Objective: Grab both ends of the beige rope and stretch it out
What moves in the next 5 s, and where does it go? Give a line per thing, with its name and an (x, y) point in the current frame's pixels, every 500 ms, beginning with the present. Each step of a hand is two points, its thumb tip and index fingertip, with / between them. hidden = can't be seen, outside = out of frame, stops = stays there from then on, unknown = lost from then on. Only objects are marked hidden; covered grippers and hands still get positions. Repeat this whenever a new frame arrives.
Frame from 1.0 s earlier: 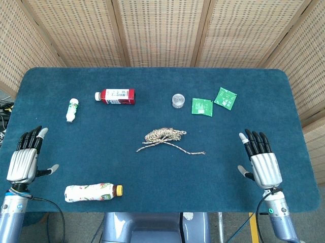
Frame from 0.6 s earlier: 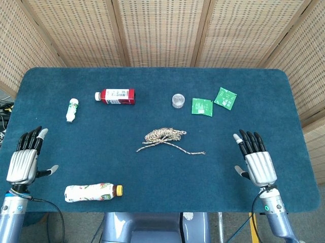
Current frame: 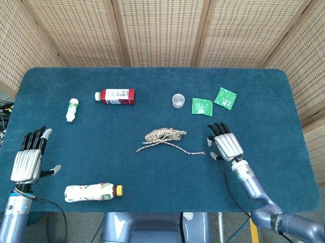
left robot hand: (60, 166)/(51, 129) (63, 166)/(55, 130) (65, 167)/(57, 130) (67, 167)/(59, 130) (80, 165)/(79, 128) (115, 155)/(117, 139) (131, 152)/(133, 143) (136, 152)/(137, 146) (138, 153)/(139, 148) stops
right robot hand: (211, 153)/(210, 145) (203, 155)/(202, 150) (201, 155)/(200, 151) (200, 154)/(199, 151) stops

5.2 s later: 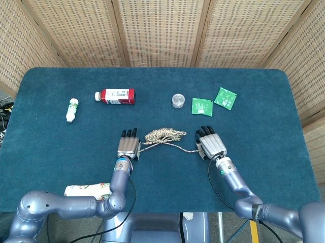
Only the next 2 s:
beige rope: (165, 138) (165, 138) (158, 137) (156, 140) (156, 140)
left robot hand: (139, 152)/(139, 149) (129, 144)/(130, 141) (89, 125)/(90, 121) (84, 139)/(84, 107) (57, 148)/(45, 111)
right robot hand: (200, 152)/(199, 149) (202, 147)/(201, 144) (227, 137)/(226, 133) (234, 145)/(230, 118) (244, 154)/(246, 119)

